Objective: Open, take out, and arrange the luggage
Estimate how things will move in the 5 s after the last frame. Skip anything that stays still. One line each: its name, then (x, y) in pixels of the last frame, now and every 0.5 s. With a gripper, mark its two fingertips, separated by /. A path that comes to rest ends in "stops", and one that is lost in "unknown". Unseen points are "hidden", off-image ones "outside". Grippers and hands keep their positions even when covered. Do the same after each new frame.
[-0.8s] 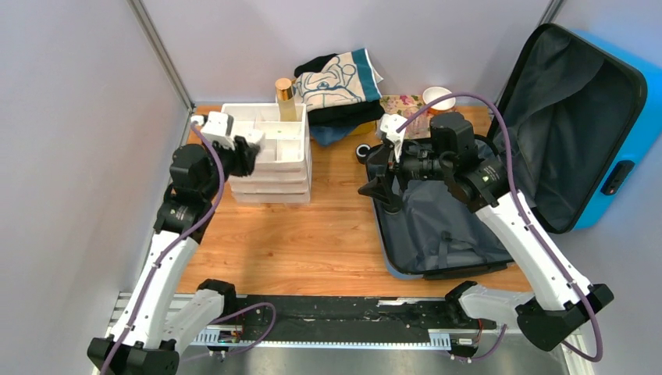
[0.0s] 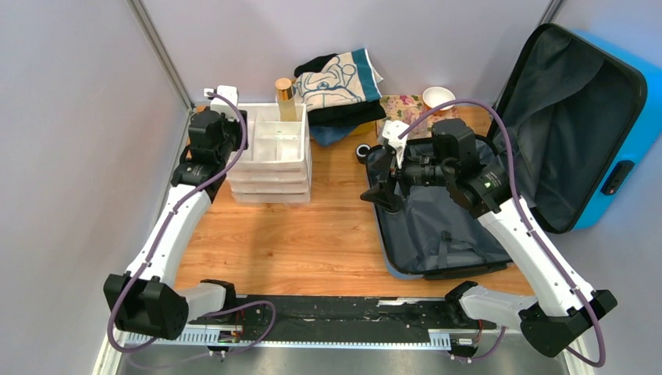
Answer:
round black-lidded jar: (392, 204) (392, 204) (392, 204) (392, 204) (392, 204) (392, 204) (392, 204) (392, 204) (396, 196) (400, 184) (378, 212)
robot's left gripper: (227, 125)/(243, 126) (230, 127)/(245, 128) (223, 124)/(248, 124) (231, 136)/(231, 136) (240, 141)/(240, 141) (239, 132)/(252, 132) (243, 129)/(260, 132) (257, 135)/(272, 139) (262, 139)/(275, 142) (281, 155)/(290, 168) (337, 204)/(331, 225)
robot's right gripper: (361, 196)/(370, 168) (362, 199)/(370, 171) (362, 200)/(370, 172) (362, 200)/(370, 172) (363, 200)/(372, 173) (381, 194)/(397, 176) (392, 210)/(408, 197) (387, 211)/(403, 195) (387, 210)/(398, 198) (398, 193)/(408, 178) (380, 224)/(382, 206)

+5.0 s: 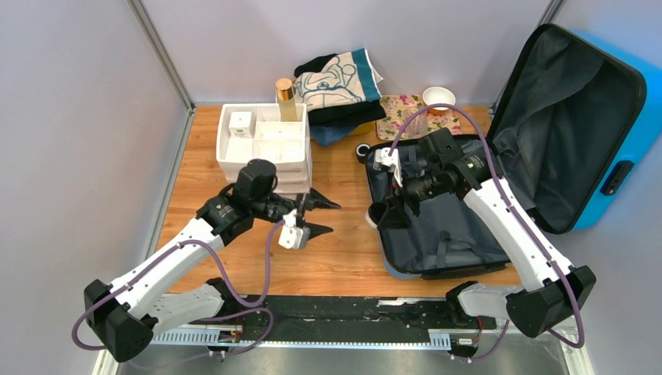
round black-lidded jar: (376, 214) (367, 230) (361, 236) (341, 216) (312, 180) hidden hidden hidden hidden hidden (242, 152)
robot's left gripper: (340, 208)/(333, 230) (357, 223)/(347, 241) (363, 232)/(355, 244) (358, 228)/(353, 237) (274, 155)/(278, 164) (246, 137)/(250, 146) (240, 138)/(243, 147) (241, 142)/(243, 151) (242, 144)/(245, 169) (243, 151)/(245, 157) (243, 123)/(262, 140)
robot's right gripper: (379, 226)/(380, 208) (371, 243)/(369, 226) (367, 246)/(364, 229) (365, 240)/(363, 218) (373, 199)/(379, 181) (374, 203)/(380, 184) (375, 205)/(381, 187) (375, 205)/(381, 187) (374, 205)/(381, 187) (375, 206)/(381, 188) (394, 194)/(409, 182)

